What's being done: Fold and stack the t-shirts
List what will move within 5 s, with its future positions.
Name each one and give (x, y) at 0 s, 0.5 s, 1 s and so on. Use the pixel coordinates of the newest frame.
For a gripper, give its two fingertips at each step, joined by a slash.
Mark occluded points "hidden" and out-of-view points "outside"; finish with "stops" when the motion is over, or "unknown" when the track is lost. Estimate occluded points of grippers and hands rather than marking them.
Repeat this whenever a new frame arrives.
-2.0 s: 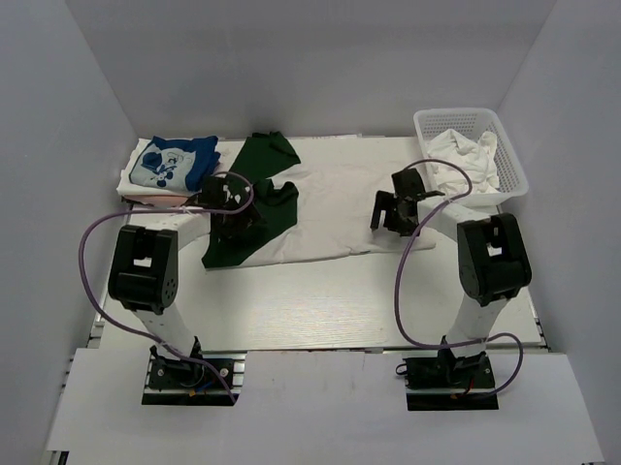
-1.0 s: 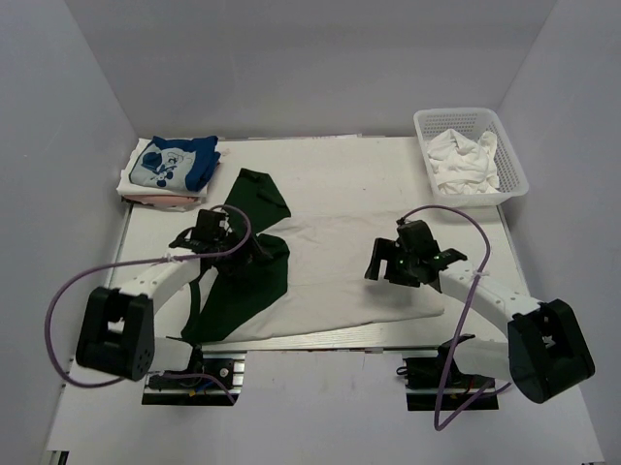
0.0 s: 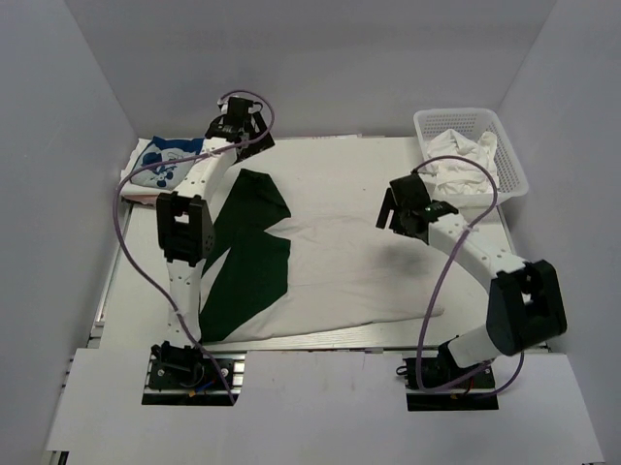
white and green Charlie Brown t-shirt: (303, 268) (303, 268) (303, 268) (303, 268) (303, 270) (306, 276) (309, 284) (310, 291) (309, 293) (309, 289) (309, 282)
robot's left gripper: (243, 160)/(268, 148) (240, 186)/(261, 177) (247, 180)/(247, 180) (243, 189)/(243, 189) (238, 198)/(238, 198) (232, 240)/(232, 240) (221, 267)/(221, 267) (239, 340)/(244, 335) (234, 295)/(256, 278) (239, 293)/(262, 276) (243, 285)/(264, 266)
robot's right gripper: (386, 223)/(415, 231) (394, 213)/(422, 222) (389, 202)/(416, 210) (394, 209)/(405, 214) (403, 218)/(403, 218) (408, 221)/(408, 221) (413, 217)/(413, 217) (414, 236)/(414, 236) (414, 237)/(414, 237) (414, 224)/(414, 224) (442, 257)/(463, 271)

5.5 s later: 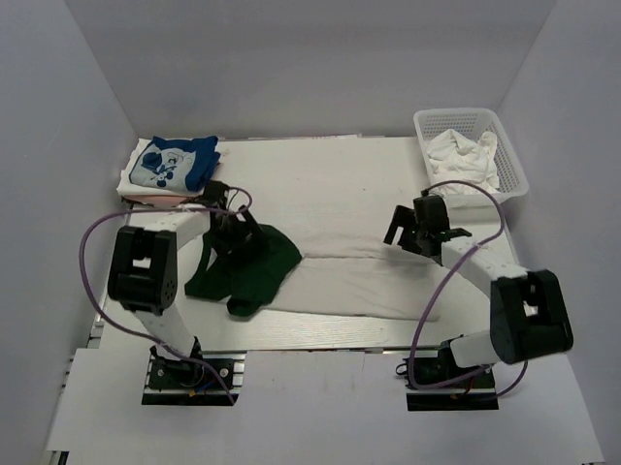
white and green Charlie Brown t-shirt: (309, 273) (312, 239) (318, 235) (318, 235) (318, 235) (318, 235) (318, 235) (318, 223) (318, 203) stops
robot's left gripper: (243, 261)/(265, 243) (265, 182)/(286, 170) (325, 169)/(340, 160) (311, 168)/(329, 156) (265, 267)/(288, 258) (260, 336)/(277, 326) (277, 328)/(277, 328) (285, 276)/(285, 276) (287, 214)/(287, 214) (273, 195)/(296, 183) (263, 234)/(288, 226)
robot's right gripper: (387, 238)/(414, 247) (360, 265)/(386, 270) (309, 333)/(332, 321) (301, 306)/(324, 292) (343, 318)/(370, 317) (344, 327)/(368, 328) (355, 332)/(355, 332) (348, 280)/(348, 280) (356, 220)/(356, 220) (337, 195)/(361, 201) (344, 236)/(370, 241)

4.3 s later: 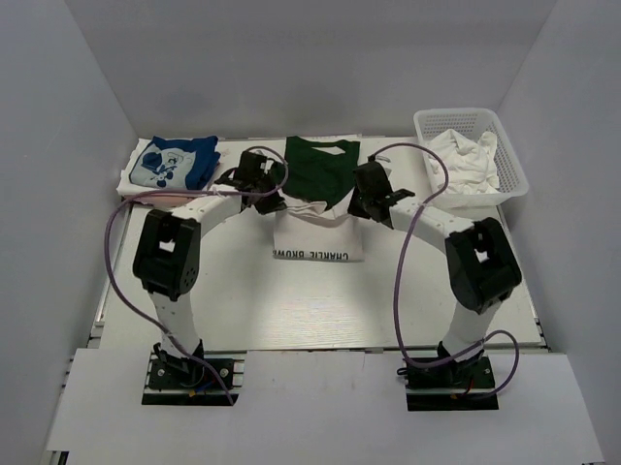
white and green Charlie Brown t-shirt: (318, 200) (318, 200) (318, 200) (319, 202) (320, 220) (319, 231) (314, 220) (311, 215) stops
robot's left gripper: (284, 207)/(285, 206) (262, 205)/(286, 195) (269, 255)/(293, 248) (286, 256)/(286, 256) (291, 270)/(291, 270) (286, 223)/(286, 223) (275, 183)/(275, 183) (275, 189)/(282, 185) (255, 209)/(280, 198) (265, 216)/(284, 208) (271, 214)/(284, 208)
robot's right gripper: (352, 208)/(354, 208) (337, 209)/(362, 213) (344, 250)/(368, 256) (354, 261)/(354, 261) (367, 268)/(367, 268) (372, 228)/(372, 228) (361, 184)/(361, 184) (350, 181)/(351, 182) (346, 191)/(370, 197) (341, 212)/(345, 212) (334, 204)/(335, 204)

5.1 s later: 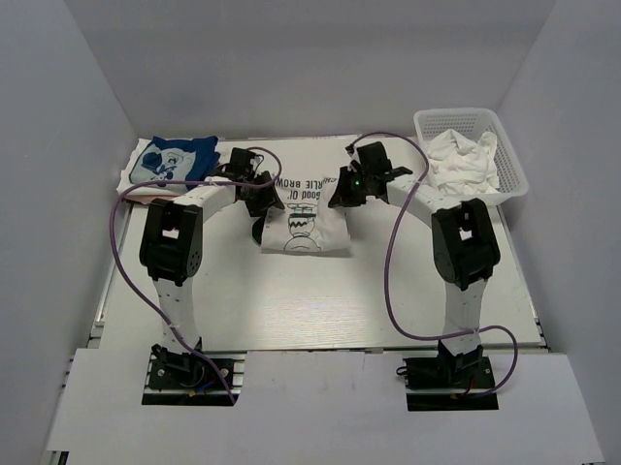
robot's left gripper: (272, 214)/(284, 208) (272, 215)/(281, 211) (272, 216)/(280, 212) (273, 216)/(279, 213) (274, 217)/(279, 215) (277, 218)/(280, 216) (271, 218)/(287, 210) (260, 219)/(283, 212) (256, 213)/(279, 207) (295, 193)/(321, 194) (318, 207)/(340, 212)
robot's right gripper: (331, 204)/(331, 204) (341, 216)/(346, 218) (343, 210)/(360, 214) (347, 218)/(348, 218) (341, 205)/(341, 205) (337, 215)/(337, 215) (341, 215)/(354, 220) (345, 204)/(367, 206) (355, 225)/(365, 225) (337, 221)/(344, 221) (342, 229)/(352, 230)

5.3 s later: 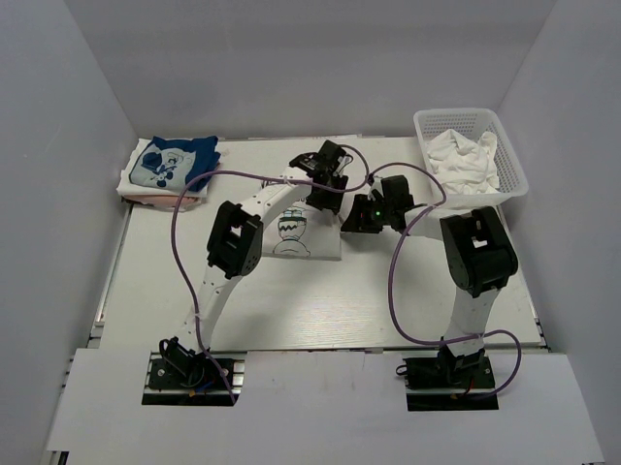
white and green Charlie Brown t-shirt: (298, 220) (298, 219) (299, 218) (300, 217) (300, 218) (300, 218) (300, 218) (301, 218) (304, 217) (305, 217) (290, 209)
robot's left gripper: (323, 209)/(337, 212) (334, 209)/(334, 209) (336, 199)/(336, 199) (336, 195)/(336, 195) (338, 203)/(340, 203) (329, 201)/(344, 203) (289, 182)/(317, 184) (267, 194)/(293, 191) (265, 191)/(290, 186) (259, 212)/(284, 209) (286, 203)/(286, 203)
robot's right gripper: (342, 228)/(351, 229) (345, 225)/(347, 225) (343, 221)/(343, 221) (334, 213)/(334, 213) (332, 221)/(336, 221) (340, 222)/(361, 224) (332, 202)/(352, 203) (312, 218)/(329, 217) (320, 217)/(336, 214) (337, 199)/(359, 195) (369, 220)/(396, 220)

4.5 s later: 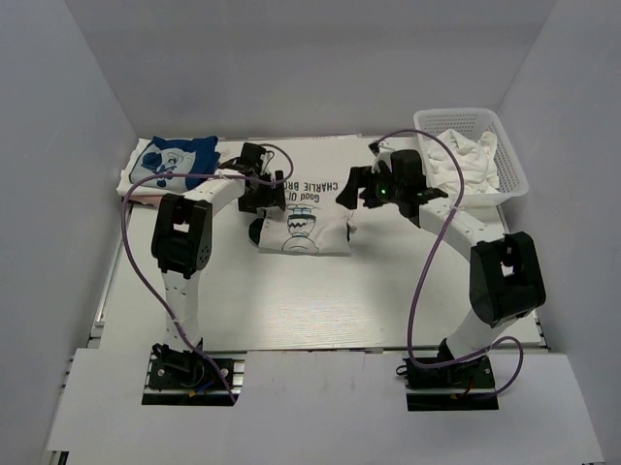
white and green Charlie Brown t-shirt: (305, 217) (290, 209) (266, 195) (219, 169) (197, 155) (181, 146) (169, 154) (166, 159) stops
robot's left gripper: (259, 212)/(284, 209) (286, 203)/(286, 203) (242, 165)/(243, 165) (195, 138)/(195, 138) (180, 120)/(180, 120) (137, 116)/(137, 116) (122, 142)/(150, 147) (148, 123)/(178, 126) (202, 165)/(209, 165) (198, 151)/(224, 152) (206, 133)/(234, 133)
robot's right gripper: (337, 199)/(359, 196) (369, 220)/(396, 220) (387, 220)/(416, 224) (388, 218)/(417, 222) (389, 219)/(418, 223) (390, 223)/(419, 227) (385, 225)/(414, 228) (382, 224)/(411, 227) (380, 228)/(408, 230) stops

